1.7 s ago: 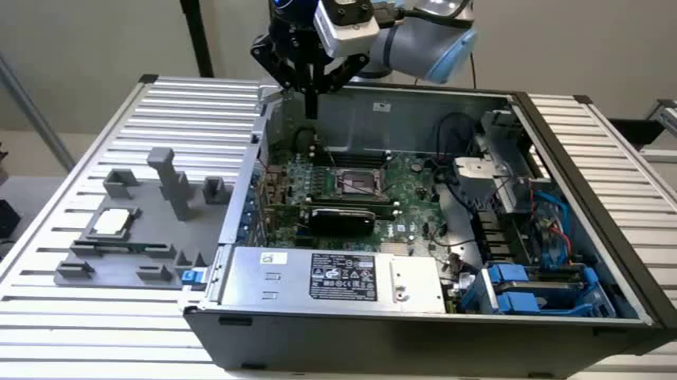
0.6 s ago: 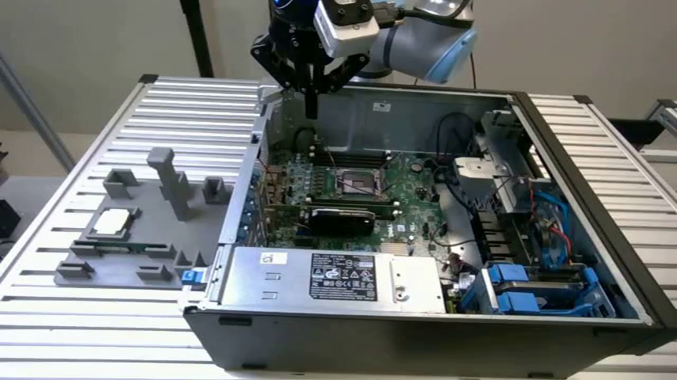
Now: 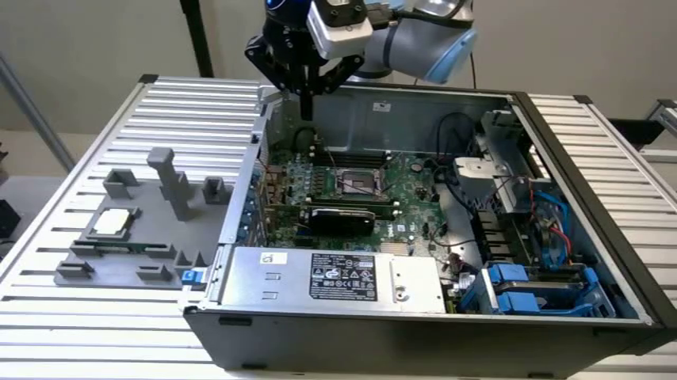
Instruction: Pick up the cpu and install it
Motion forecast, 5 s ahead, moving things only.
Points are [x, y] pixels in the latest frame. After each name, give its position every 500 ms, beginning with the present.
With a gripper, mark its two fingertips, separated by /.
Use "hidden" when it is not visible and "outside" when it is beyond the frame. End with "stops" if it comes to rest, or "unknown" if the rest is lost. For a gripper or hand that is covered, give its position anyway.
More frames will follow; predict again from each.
gripper: [310, 118]/[309, 118] [292, 121]/[292, 121] [274, 122]/[273, 122] [255, 122]/[254, 122] [236, 122]/[236, 122] [217, 122]/[216, 122] [198, 122]/[198, 122] [180, 123]/[179, 123] [162, 126]/[162, 126] [145, 130]/[145, 130] [129, 135]/[129, 135]

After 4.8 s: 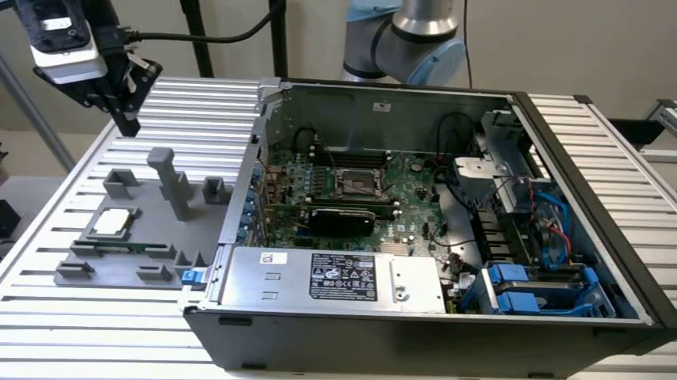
gripper: [135, 133]/[135, 133] [120, 138]/[119, 138] [104, 143]/[104, 143] [89, 148]/[88, 148] [75, 152]/[75, 152] [74, 152]/[74, 152] [74, 152]/[74, 152] [74, 152]/[73, 152] [81, 153]/[66, 152] [88, 153]/[58, 151] [94, 151]/[50, 149]

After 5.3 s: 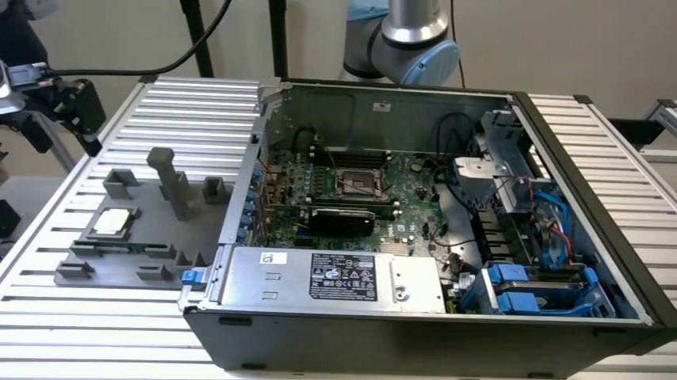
gripper: [96, 153]/[50, 150] [99, 158]/[54, 155] [102, 163]/[57, 160] [104, 168]/[60, 165] [107, 173]/[63, 170] [109, 177]/[66, 175] [112, 181]/[68, 179] [114, 186]/[71, 184] [116, 191]/[74, 189] [119, 195]/[77, 193] [121, 199]/[80, 197]

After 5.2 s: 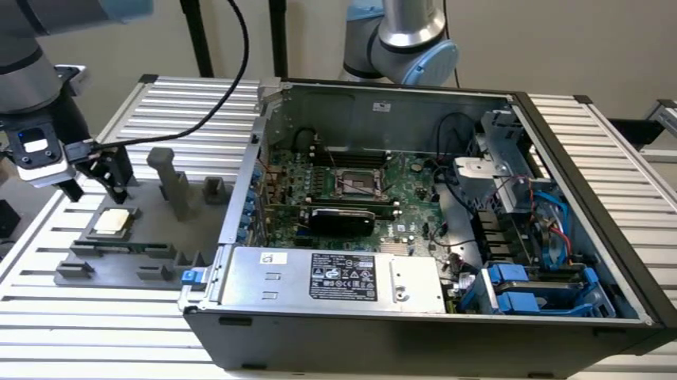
gripper: [122, 201]/[81, 199] [125, 204]/[84, 203] [127, 208]/[87, 207] [129, 212]/[90, 210] [131, 216]/[93, 214] [133, 219]/[95, 217] stops

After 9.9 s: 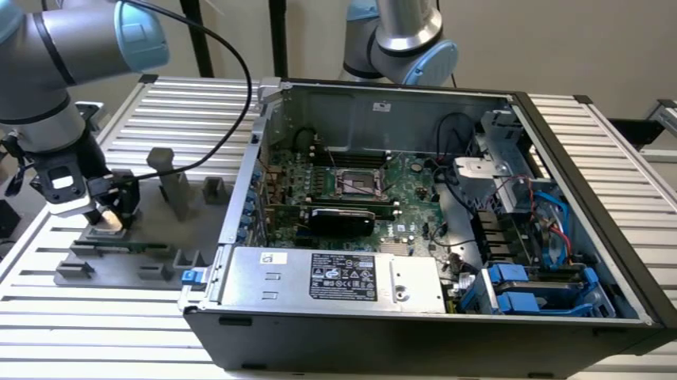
silver square CPU: [108, 221] [107, 220] [103, 214] [97, 205] [90, 195] [83, 186] [76, 174] [74, 162] [76, 150] [87, 137] [100, 127]
gripper: [128, 224]/[100, 223] [128, 223]/[100, 222] [124, 217]/[95, 216] [118, 208]/[89, 207] [112, 199]/[82, 197] [106, 188]/[74, 186] [99, 177]/[66, 175] [96, 165]/[62, 163] [102, 153]/[67, 151] [113, 140]/[76, 138] [126, 129]/[89, 127]

